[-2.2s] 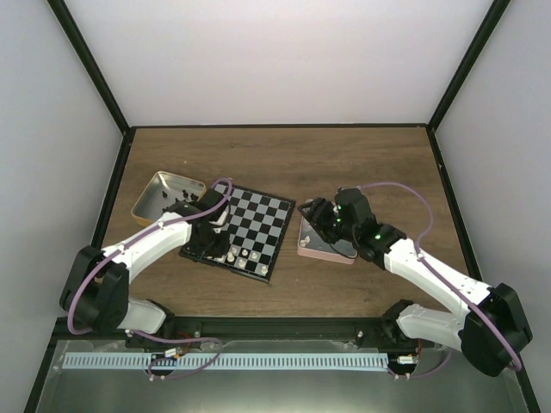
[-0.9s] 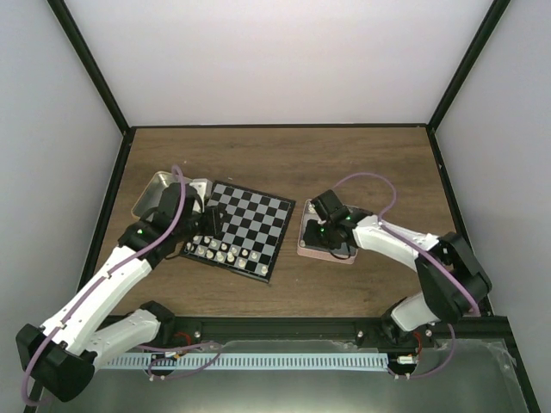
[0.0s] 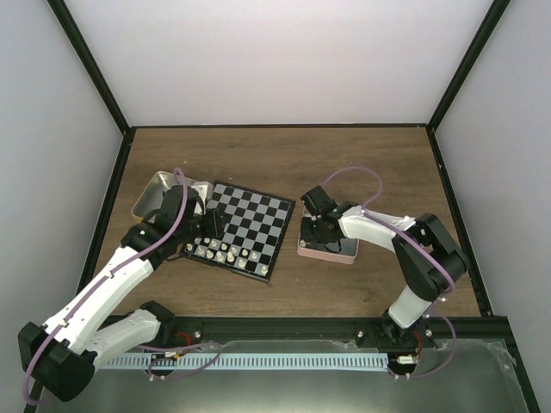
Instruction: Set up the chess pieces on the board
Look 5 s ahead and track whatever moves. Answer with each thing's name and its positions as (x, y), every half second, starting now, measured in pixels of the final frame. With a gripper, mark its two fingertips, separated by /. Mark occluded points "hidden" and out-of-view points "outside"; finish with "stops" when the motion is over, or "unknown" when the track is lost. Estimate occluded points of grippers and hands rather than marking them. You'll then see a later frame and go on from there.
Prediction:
left gripper: (222, 236)/(223, 227) (222, 236)/(223, 227) (208, 235)/(211, 226) (198, 234)/(201, 226) stops
right gripper: (304, 240)/(310, 237) (306, 232)/(309, 230) (282, 246)/(285, 244) (262, 259)/(266, 256) (262, 260)/(266, 257) (264, 256)/(268, 252) (281, 229)/(284, 222) (304, 233)/(308, 227) (302, 240)/(307, 237) stops

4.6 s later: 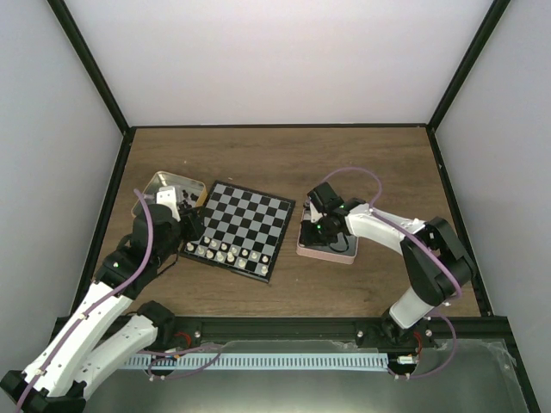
left gripper: (200, 236)/(203, 227) (200, 236)/(203, 227) (200, 236)/(203, 227) (200, 236)/(203, 227) (200, 236)/(203, 227) (198, 236)/(202, 227) (191, 235)/(195, 216) (188, 235)/(192, 213) (185, 235)/(190, 211) (183, 235)/(187, 209) (179, 232)/(184, 206)
right gripper: (301, 244)/(307, 241) (306, 241)/(310, 238) (310, 238)/(313, 236) (309, 238)/(312, 235) (307, 239)/(311, 237) (307, 236)/(310, 233) (293, 224)/(296, 221) (279, 238)/(282, 235) (264, 252)/(268, 251) (249, 267)/(254, 267) (259, 259)/(262, 252)

